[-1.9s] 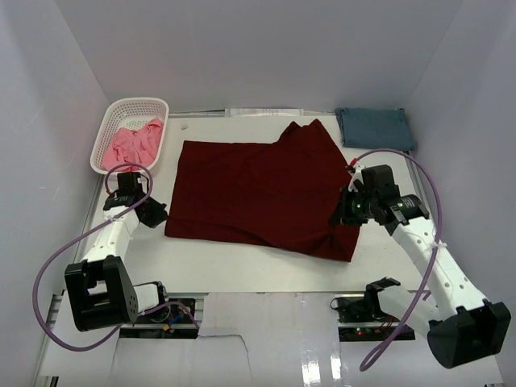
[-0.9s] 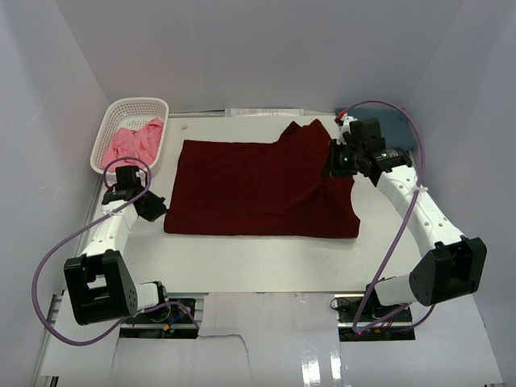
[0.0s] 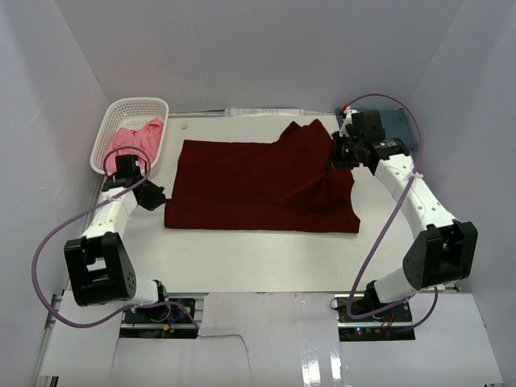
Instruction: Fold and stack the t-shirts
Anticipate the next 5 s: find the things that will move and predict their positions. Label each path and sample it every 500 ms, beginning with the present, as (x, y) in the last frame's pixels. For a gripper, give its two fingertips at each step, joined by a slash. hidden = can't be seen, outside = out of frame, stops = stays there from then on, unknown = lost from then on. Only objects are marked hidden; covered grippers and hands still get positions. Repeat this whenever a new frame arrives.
robot's left gripper: (164, 200)/(164, 200) (165, 200)/(165, 200) (165, 194)/(165, 194) (167, 192)/(167, 192) (164, 189)/(172, 178) (178, 157)/(198, 144) (243, 186)/(263, 181) (265, 210)/(285, 208) (263, 207)/(284, 206) (262, 206)/(284, 206) (254, 204)/(277, 208)
robot's right gripper: (327, 165)/(327, 165) (325, 164)/(325, 164) (329, 162)/(329, 162) (332, 163)/(332, 163) (325, 161)/(336, 162) (321, 155)/(336, 155) (298, 173)/(308, 173) (300, 180)/(310, 180) stops

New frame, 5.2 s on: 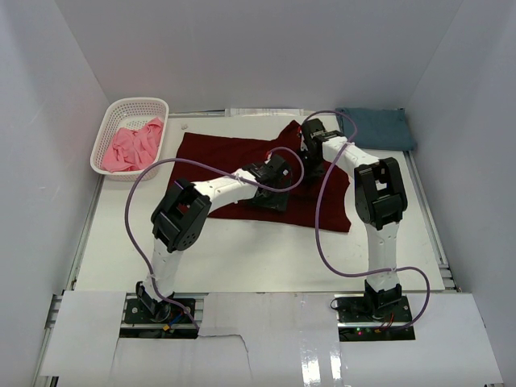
robot's right gripper: (302, 182)/(305, 182) (294, 180)/(295, 180) (292, 175)/(302, 174) (301, 181)/(301, 181) (302, 183)/(302, 183) (303, 224)/(304, 224) (294, 205)/(304, 204) (298, 201)/(309, 199) (303, 203)/(303, 203) (305, 208)/(305, 208) (295, 179)/(295, 179)

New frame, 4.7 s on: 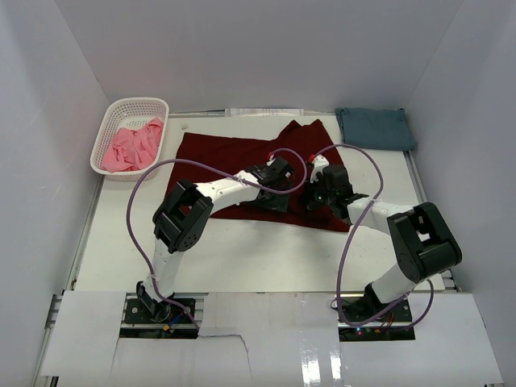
robot's right gripper: (300, 198)/(300, 198) (292, 169)/(293, 169) (289, 167)/(306, 161) (323, 143)/(332, 143) (314, 177)/(319, 180) (310, 179)/(316, 182) (307, 181)/(314, 183) (306, 186)/(306, 186) (312, 176)/(312, 176) (311, 177)/(311, 177) (302, 180)/(302, 180)

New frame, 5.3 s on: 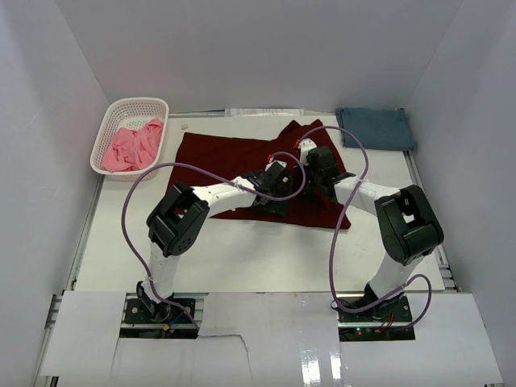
robot's right gripper: (299, 183)/(299, 183) (305, 202)/(305, 202) (303, 218)/(313, 217) (292, 190)/(304, 188) (294, 198)/(305, 196) (298, 199)/(309, 197) (305, 204)/(306, 204) (312, 205)/(312, 205) (296, 228)/(299, 227) (292, 210)/(299, 207) (294, 209)/(302, 205)

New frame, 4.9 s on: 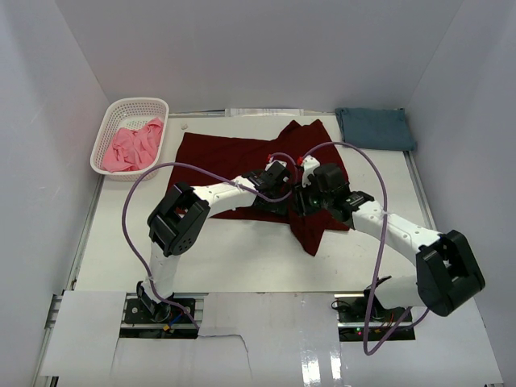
robot's right gripper: (291, 206)/(299, 202) (300, 216)/(308, 214) (295, 214)/(302, 212) (294, 208)/(301, 206) (293, 207)/(299, 205) (295, 207)/(298, 206) (296, 196)/(296, 196) (284, 172)/(285, 172) (277, 166)/(277, 166) (277, 151)/(285, 148) (298, 179)/(305, 177)

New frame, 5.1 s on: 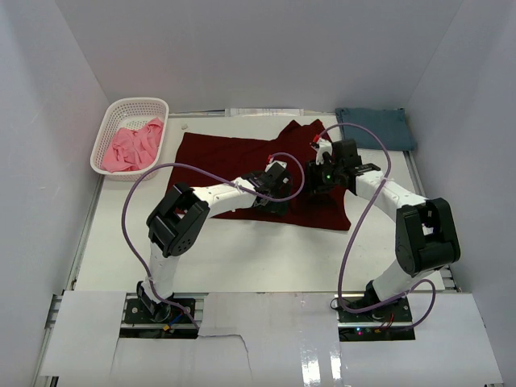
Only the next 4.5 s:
robot's right gripper: (299, 191)/(306, 190) (298, 204)/(304, 203) (296, 209)/(302, 209) (295, 209)/(299, 208) (295, 206)/(295, 206) (295, 169)/(295, 169) (311, 169)/(311, 169) (321, 161)/(321, 161) (318, 160)/(327, 159) (320, 175)/(329, 175)

